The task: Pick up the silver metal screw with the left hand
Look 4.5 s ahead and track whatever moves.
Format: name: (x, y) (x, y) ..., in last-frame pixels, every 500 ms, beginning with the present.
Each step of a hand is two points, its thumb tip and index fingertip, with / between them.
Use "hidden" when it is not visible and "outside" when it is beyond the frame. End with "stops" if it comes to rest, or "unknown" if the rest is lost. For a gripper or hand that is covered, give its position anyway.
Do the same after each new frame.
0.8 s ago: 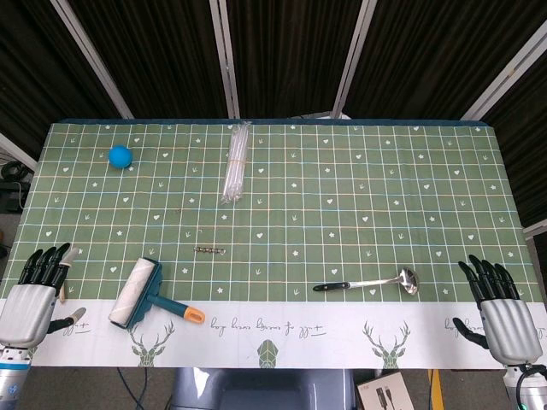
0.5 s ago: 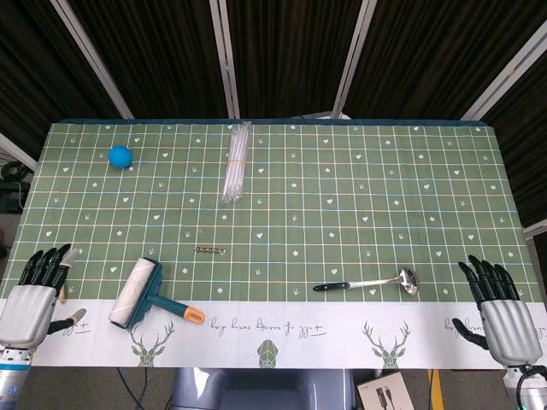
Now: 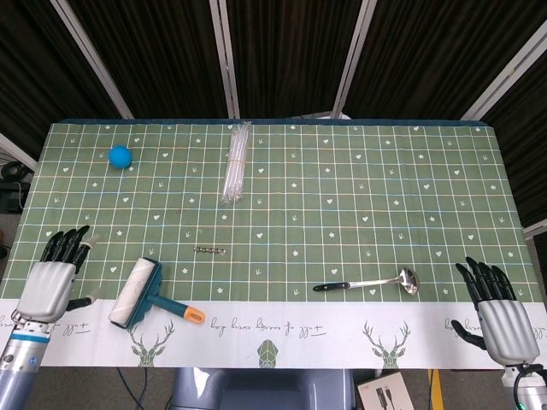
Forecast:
silver metal screw: (209, 250) (209, 250) (209, 250) (209, 250) (209, 250) (209, 250) (209, 248) (198, 232) (173, 206) (162, 196)
left robot hand: (97, 295)/(98, 237) (141, 272)/(145, 230) (173, 258)/(178, 229) (183, 258)/(189, 236) (190, 257)/(195, 240) (193, 255)/(197, 243) (194, 251)/(197, 242) (186, 234)/(190, 226) (168, 208)/(172, 201) (156, 197)/(161, 190)

